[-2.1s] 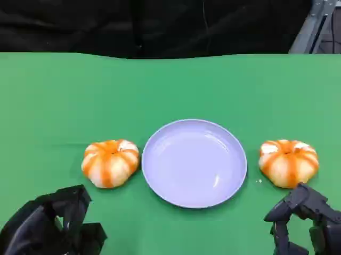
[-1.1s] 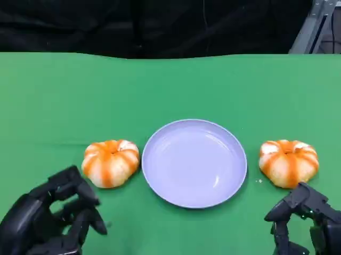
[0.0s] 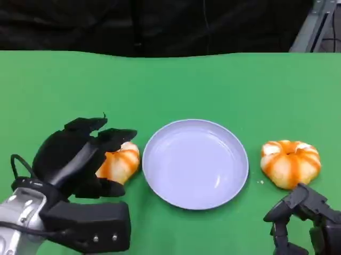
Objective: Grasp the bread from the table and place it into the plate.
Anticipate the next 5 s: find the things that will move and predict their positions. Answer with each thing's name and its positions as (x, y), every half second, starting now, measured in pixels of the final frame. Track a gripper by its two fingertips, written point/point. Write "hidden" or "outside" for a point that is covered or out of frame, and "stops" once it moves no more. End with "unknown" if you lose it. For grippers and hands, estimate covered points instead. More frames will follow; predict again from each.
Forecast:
orange-striped round bread: (110, 163) (110, 163) (110, 163) (110, 163) (110, 163) (110, 163) (110, 163) (110, 163) (117, 158) (132, 144) (148, 130)
left black robot gripper: (125, 191)/(137, 132) (126, 188)/(138, 131) (120, 184)/(127, 134) (120, 184)/(127, 135) (119, 184)/(126, 138) (113, 186)/(117, 150) (114, 185)/(118, 149) (114, 185)/(118, 149) (119, 181)/(123, 144) (132, 168)/(136, 132) (146, 156)/(149, 120)

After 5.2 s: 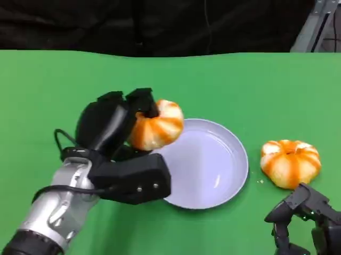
orange-striped round bread: (155, 125) (182, 133) (186, 135) (190, 137) (193, 139) (193, 139) (193, 140) (195, 146) (197, 150) (197, 162) (197, 166)
left black robot gripper: (151, 151)/(155, 115) (173, 158)/(182, 123) (177, 160)/(187, 127) (181, 162)/(191, 131) (184, 163)/(194, 133) (184, 163)/(194, 133) (184, 164)/(194, 134) (187, 169)/(197, 140) (189, 173)/(199, 144) (188, 181)/(204, 153) (185, 186)/(204, 141)

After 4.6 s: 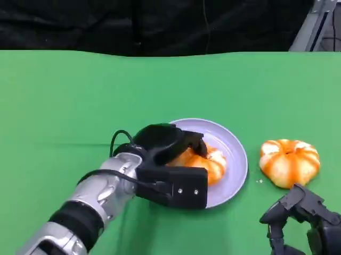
left black robot gripper: (188, 183)/(205, 155) (184, 187)/(204, 137) (185, 188)/(204, 137) (185, 190)/(204, 137) (186, 188)/(206, 136) (185, 184)/(206, 135) (176, 180)/(191, 134) (163, 190)/(170, 149) (131, 227)/(128, 192) (99, 254)/(87, 221) (95, 254)/(82, 220)
right black robot gripper: (274, 254)/(259, 222) (275, 254)/(261, 220) (275, 254)/(260, 220) (274, 254)/(260, 220) (275, 254)/(260, 220) (275, 254)/(261, 220) (276, 254)/(262, 218) (278, 253)/(264, 217) stops

